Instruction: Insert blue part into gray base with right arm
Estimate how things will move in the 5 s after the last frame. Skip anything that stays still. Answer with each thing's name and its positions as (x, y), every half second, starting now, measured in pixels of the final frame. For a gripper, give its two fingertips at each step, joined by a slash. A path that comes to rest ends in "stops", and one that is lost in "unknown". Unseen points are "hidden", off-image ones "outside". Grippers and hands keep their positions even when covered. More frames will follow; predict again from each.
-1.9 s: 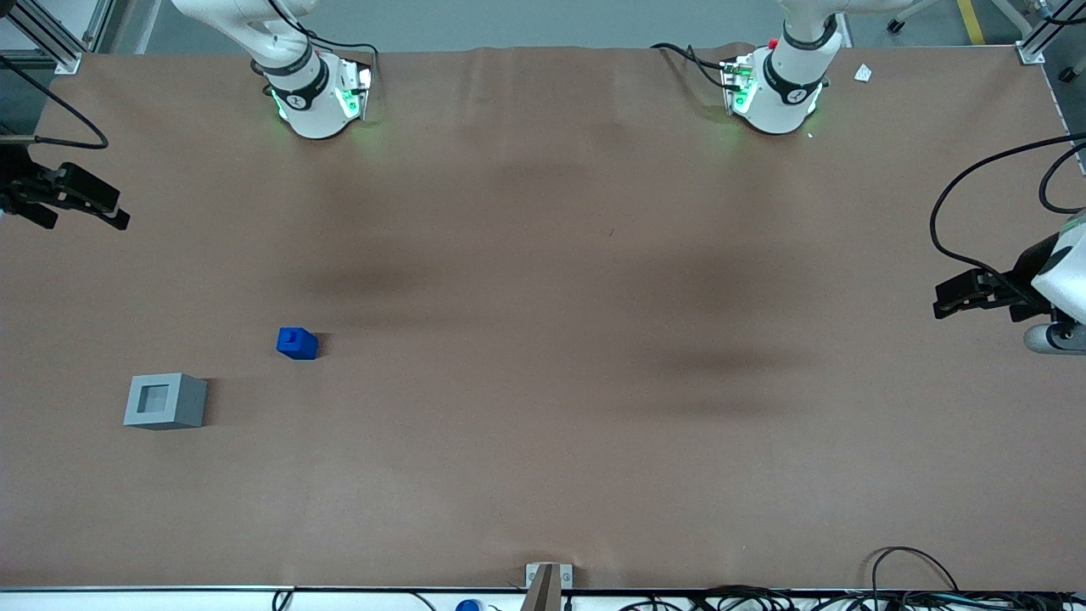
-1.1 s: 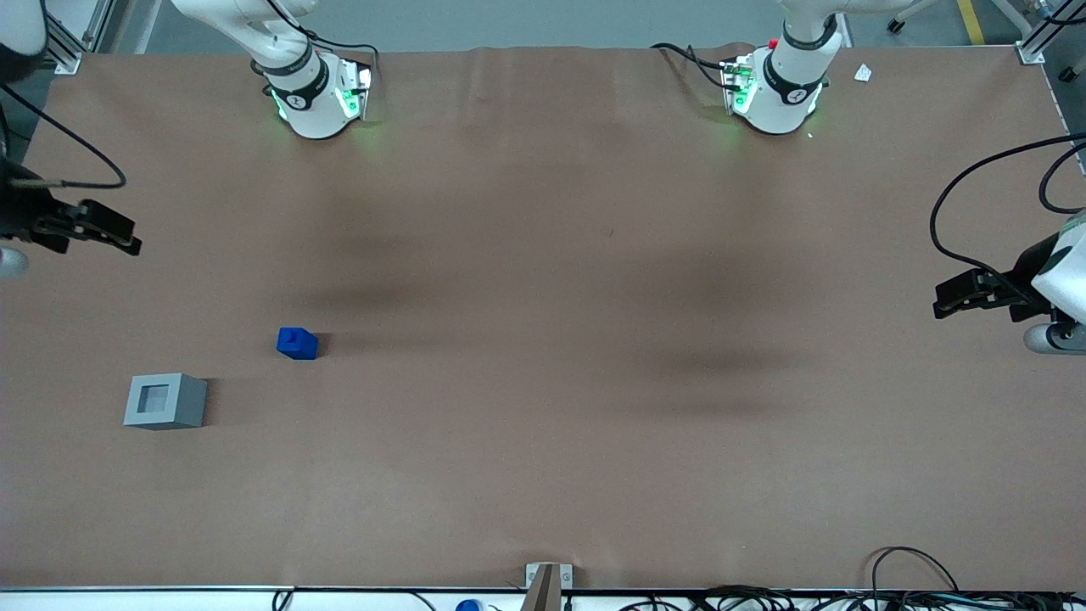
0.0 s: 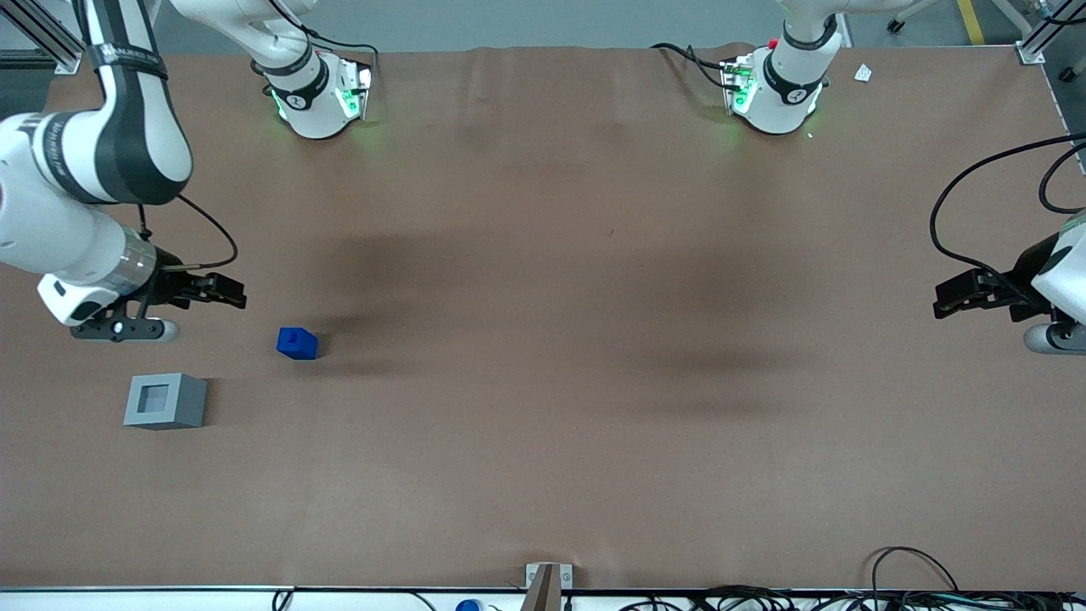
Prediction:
blue block: (297, 343) (297, 343) (297, 343) (297, 343) (297, 343) (297, 343) (297, 343) (285, 350) (224, 362) (175, 378) (158, 387)
gripper: (192, 304)/(244, 303) (215, 315)/(262, 314) (227, 321)/(267, 320) (246, 331)/(285, 329) (258, 341)/(294, 340) (268, 345)/(302, 344) (277, 346)/(303, 346) (271, 352)/(295, 351) (198, 366)/(224, 367) (158, 382)/(185, 384) (119, 397)/(146, 398)

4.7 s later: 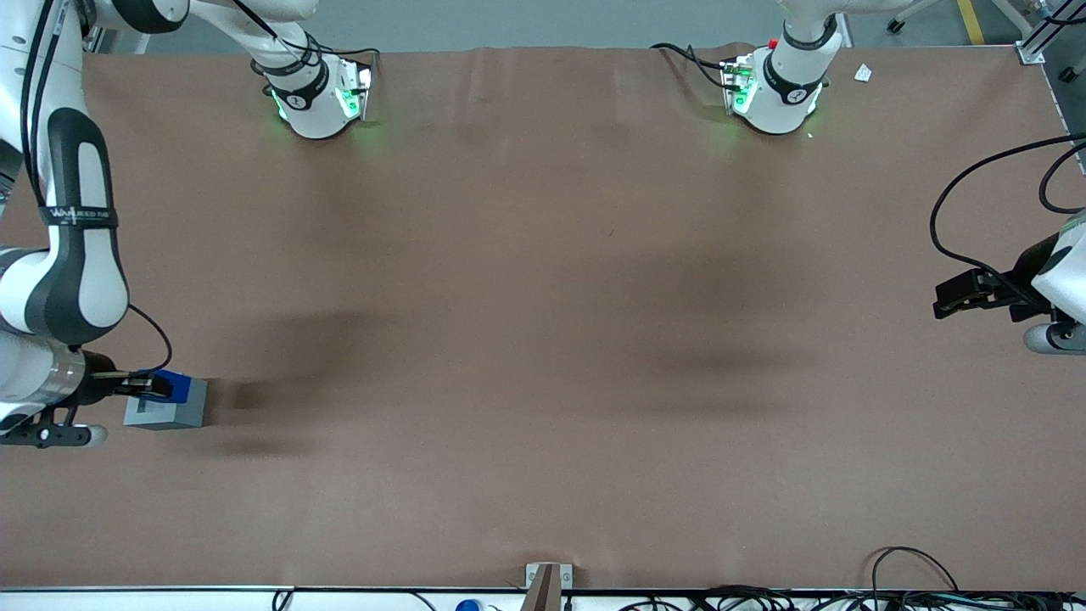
blue block: (165, 385) (154, 389) (143, 392) stops
gripper: (143, 391)/(170, 391) (113, 398)/(141, 398) (113, 399)/(140, 400) (115, 399)/(142, 399) stops

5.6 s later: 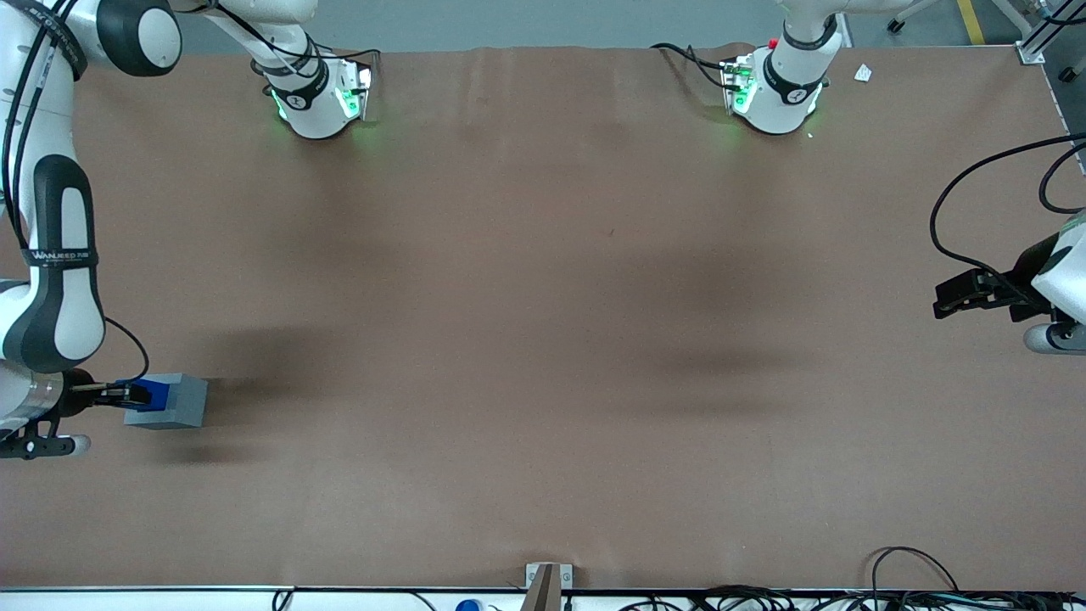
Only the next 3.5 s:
gripper: (122, 401)/(149, 399) (113, 401)/(153, 399) (112, 403)/(152, 401) (84, 389)/(137, 384) (85, 351)/(143, 347) (85, 312)/(146, 309) (83, 271)/(145, 269) (78, 232)/(141, 229)

